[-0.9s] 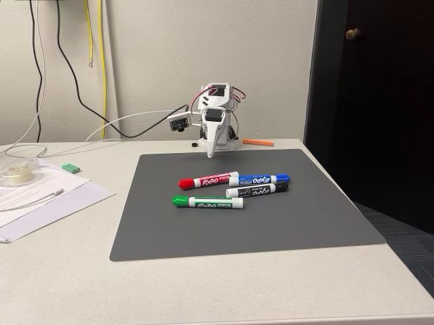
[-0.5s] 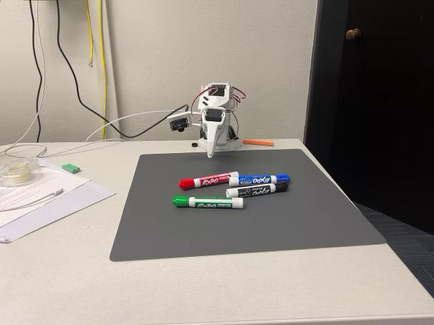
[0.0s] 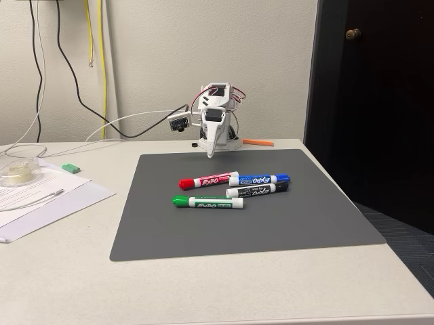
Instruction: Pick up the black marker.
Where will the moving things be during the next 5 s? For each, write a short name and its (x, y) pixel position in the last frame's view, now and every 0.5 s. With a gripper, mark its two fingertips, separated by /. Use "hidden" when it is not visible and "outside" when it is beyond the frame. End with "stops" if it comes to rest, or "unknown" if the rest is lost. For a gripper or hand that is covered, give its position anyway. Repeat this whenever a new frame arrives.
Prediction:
black marker: (257, 190) (257, 190) (257, 190) (257, 190) (257, 190) (257, 190) (257, 190) (257, 190) (257, 190) (254, 187) (250, 184)
blue marker: (259, 179) (259, 179) (259, 179) (259, 179) (259, 179) (259, 179) (259, 179) (259, 179) (259, 179) (256, 177) (243, 169)
red marker: (209, 180) (209, 180) (209, 180) (209, 180) (209, 180) (209, 180) (209, 180) (209, 180) (209, 180) (208, 179) (202, 173)
white robot gripper: (210, 154)/(210, 157) (210, 154)/(210, 157) (210, 154)/(210, 156) (210, 153)/(210, 156) (210, 152)/(210, 155) (220, 143)/(222, 145) (233, 168)/(237, 168) (242, 179)/(249, 179) (243, 183)/(260, 186) (244, 186)/(260, 194) (245, 184)/(254, 190)

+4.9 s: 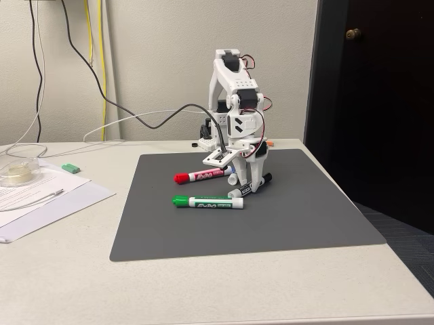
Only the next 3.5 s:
black marker: (250, 186) (251, 173) (251, 145) (250, 117) (242, 93) (236, 107) (230, 113) (229, 117)
red marker: (203, 175) (197, 167) stops
white robot gripper: (245, 187)/(254, 192) (245, 173)/(254, 179) (246, 144)/(254, 150) (246, 115)/(252, 120) (240, 91)/(242, 95) (233, 104)/(235, 108) (227, 109)/(228, 113) (226, 113)/(227, 118)

